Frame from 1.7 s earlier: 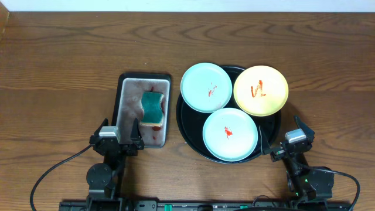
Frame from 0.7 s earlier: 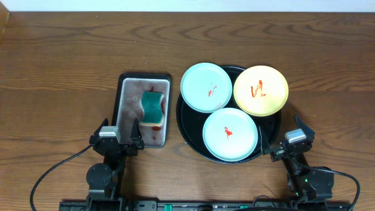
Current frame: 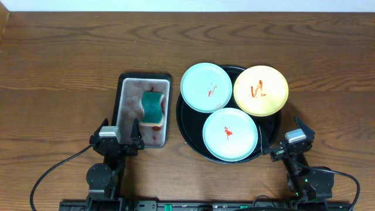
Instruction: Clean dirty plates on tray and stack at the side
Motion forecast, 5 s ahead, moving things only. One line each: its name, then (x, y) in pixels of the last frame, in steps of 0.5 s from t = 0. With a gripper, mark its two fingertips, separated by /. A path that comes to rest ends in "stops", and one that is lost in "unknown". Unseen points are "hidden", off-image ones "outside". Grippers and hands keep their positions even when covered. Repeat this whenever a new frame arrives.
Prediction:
green and yellow sponge: (152, 108) (152, 108) (152, 108) (152, 108) (152, 108) (152, 108) (152, 108) (153, 109) (150, 114) (150, 119) (156, 119)
robot's left gripper: (111, 116)/(140, 118) (111, 116)/(140, 118) (110, 116)/(139, 118) (111, 126)/(139, 126) (114, 123)/(142, 122) (120, 96)/(148, 97) (146, 94)/(166, 96) (154, 104)/(161, 104) (154, 106)/(156, 106) (155, 114)/(156, 114) (162, 113)/(164, 113)
robot's right gripper: (262, 127)/(293, 116) (262, 127)/(293, 116) (262, 127)/(293, 116) (262, 127)/(293, 119) (263, 114)/(293, 110) (259, 111)/(288, 107) (258, 111)/(287, 107) (259, 111)/(286, 107) (257, 115)/(281, 111) (248, 125)/(266, 124) (247, 127)/(261, 127)

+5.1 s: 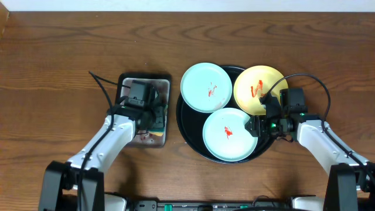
green and yellow sponge: (157, 119) (163, 122) (162, 111) (157, 94) (148, 84) (147, 80) (152, 93) (176, 104) (215, 120) (221, 124) (219, 124)
robot's left gripper: (162, 114)/(164, 114) (169, 118)/(171, 118) (167, 111)/(168, 111) (166, 95)/(167, 95) (152, 77)/(154, 77) (150, 73)/(151, 73) (154, 81)/(155, 81) (175, 102)/(176, 103) (227, 117)/(228, 117) (225, 130)/(226, 130) (237, 131)/(239, 132)
robot's right gripper: (247, 127)/(261, 127) (244, 128)/(255, 128) (252, 131)/(254, 131) (251, 129)/(251, 129) (250, 125)/(250, 125) (250, 125)/(250, 125) (250, 125)/(250, 125) (250, 132)/(252, 132) stops

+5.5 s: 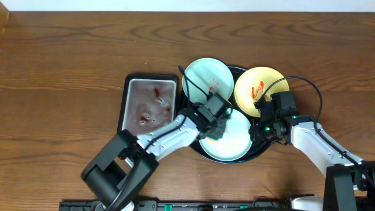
green and yellow sponge: (217, 124) (229, 125) (226, 129) (226, 129) (224, 129) (196, 112) (164, 104) (158, 103) stops
mint green plate: (226, 134) (226, 134) (226, 134) (226, 134) (226, 134) (226, 134) (224, 134) (225, 125) (227, 114) (226, 104) (230, 99)
robot's left gripper: (224, 125)/(226, 125) (234, 123)/(235, 123) (228, 129)/(230, 129) (226, 122)/(227, 123) (229, 129)/(231, 130) (208, 109)/(210, 109) (166, 98)/(168, 98) (161, 97)/(164, 97) stops
robot's right gripper: (251, 132)/(251, 132) (251, 132)/(251, 132) (251, 133)/(251, 133) (251, 133)/(251, 133) (251, 133)/(251, 133) (249, 133)/(253, 133) (249, 134)/(249, 134) (261, 112)/(261, 112) (253, 100)/(253, 100) (245, 93)/(245, 93) (247, 89)/(247, 89)

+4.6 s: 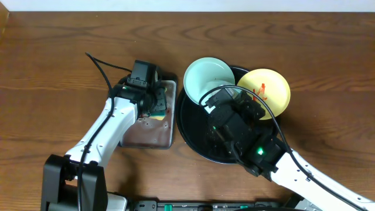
green and yellow sponge: (158, 103) (158, 103) (158, 103) (158, 103) (158, 103) (158, 103) (158, 103) (159, 104) (168, 108) (161, 112) (156, 114)
mint green plate: (226, 103) (231, 98) (288, 83) (329, 95) (317, 98) stops
yellow plate: (262, 94) (262, 94) (262, 94) (262, 94) (262, 94) (262, 94) (260, 93) (244, 114) (230, 129) stops
robot's left gripper: (161, 98)/(164, 97) (161, 98)/(164, 97) (161, 98)/(164, 97) (161, 98)/(164, 97) (161, 98)/(164, 97) (161, 98)/(164, 98) (161, 98)/(164, 98) (163, 98)/(165, 98) (173, 102)/(175, 103) (160, 103)/(162, 103) (155, 109)/(167, 110)
robot's right gripper: (244, 92)/(244, 92) (250, 90)/(250, 90) (317, 91)/(317, 91) (349, 117)/(349, 117) (323, 95)/(331, 104) (279, 88)/(292, 90) (286, 93)/(286, 93) (272, 109)/(272, 109) (254, 122)/(254, 122) stops

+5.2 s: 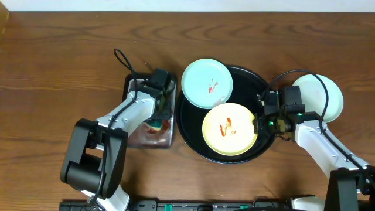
green and yellow sponge: (156, 114) (156, 115) (157, 115) (156, 114) (149, 95) (146, 91) (144, 90) (149, 92) (158, 102) (182, 115) (230, 127)
robot's left gripper: (161, 110)/(162, 110) (152, 106)/(169, 106) (160, 110)/(166, 110) (162, 108)/(163, 108) (151, 87)/(153, 87) (145, 85)/(146, 85) (144, 84)/(144, 84) (144, 84)/(145, 84) (162, 99)/(163, 99) (188, 96)/(189, 97) (237, 128)/(238, 128)
robot's right gripper: (254, 122)/(254, 122) (254, 122)/(254, 122) (254, 122)/(254, 122) (254, 123)/(254, 123) (254, 123)/(254, 123) (255, 123)/(255, 123) (255, 123)/(255, 123) (255, 123)/(255, 123) (254, 131)/(254, 131) stops

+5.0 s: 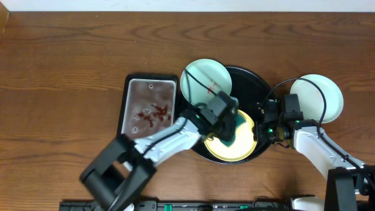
green and yellow sponge: (230, 127) (217, 127) (223, 126) (228, 126) (226, 123) (198, 114) (170, 104) (156, 108) (156, 110) stops
yellow plate: (230, 134) (229, 134) (229, 134) (229, 134) (229, 134) (229, 134) (229, 134) (229, 134) (231, 130) (238, 117) (247, 106)
robot's left gripper: (237, 128)/(238, 128) (222, 127)/(223, 127) (239, 131)/(240, 132) (220, 124)/(221, 124) (237, 127)/(239, 127) (219, 121)/(221, 122) (176, 94)/(177, 94) (156, 105)/(167, 105) (161, 105)/(162, 105) (155, 106)/(168, 105) (155, 106)/(168, 105)
robot's right gripper: (254, 130)/(254, 130) (253, 131)/(253, 131) (253, 131)/(253, 131) (253, 131)/(253, 131) (253, 131)/(253, 131) (253, 131)/(253, 131) (251, 131)/(254, 131) (252, 131)/(254, 131) (253, 130)/(253, 130) (269, 110)/(269, 110) (275, 96)/(275, 96)

